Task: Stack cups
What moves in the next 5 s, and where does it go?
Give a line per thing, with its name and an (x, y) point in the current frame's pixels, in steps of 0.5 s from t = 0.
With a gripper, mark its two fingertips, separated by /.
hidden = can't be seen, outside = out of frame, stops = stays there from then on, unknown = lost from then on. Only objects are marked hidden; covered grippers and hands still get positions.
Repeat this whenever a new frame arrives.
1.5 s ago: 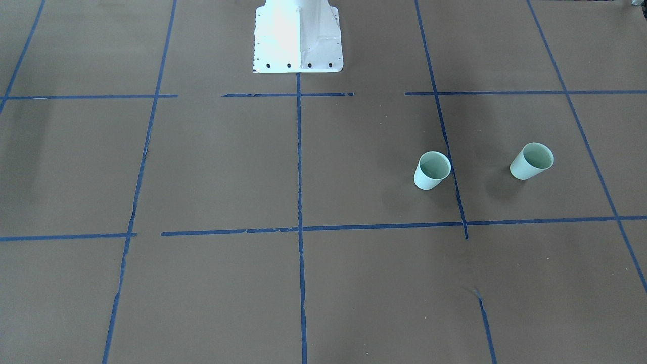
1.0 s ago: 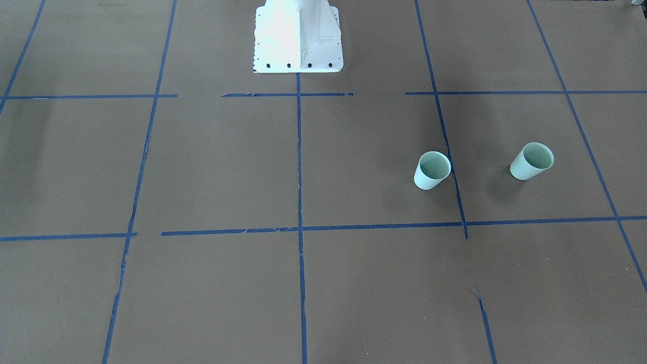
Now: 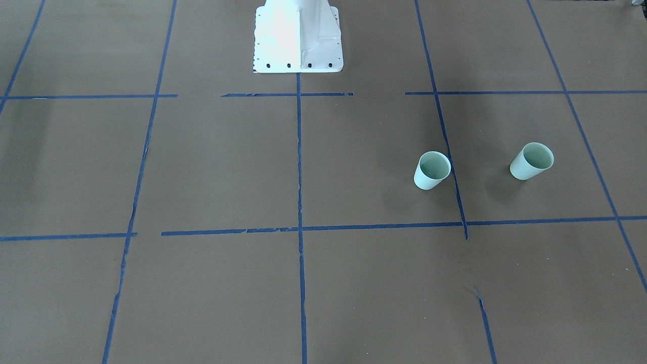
mint green cup: (532, 161) (532, 161) (532, 161) (532, 161) (532, 161) (532, 161) (532, 161) (518, 160) (503, 159) (471, 163) (453, 164)
robot's left gripper: outside outside/(642, 134) (620, 148)/(586, 146) (592, 149)/(560, 152) (578, 151)/(546, 154) (570, 153)/(539, 156) (560, 157)/(540, 158) (539, 159)/(538, 159) (517, 152)/(516, 153) (480, 160)/(480, 160) (462, 160)/(462, 161)

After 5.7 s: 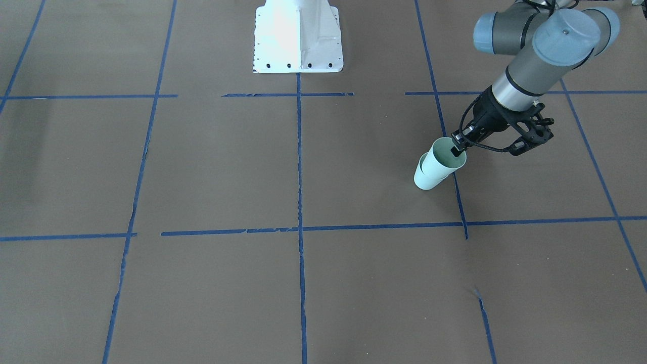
robot's left gripper: (455, 153)/(455, 154) (455, 150)/(455, 150) (457, 150)/(456, 151) (465, 146)/(449, 153) (522, 143)/(489, 147) (619, 138)/(580, 138) outside outside outside stops

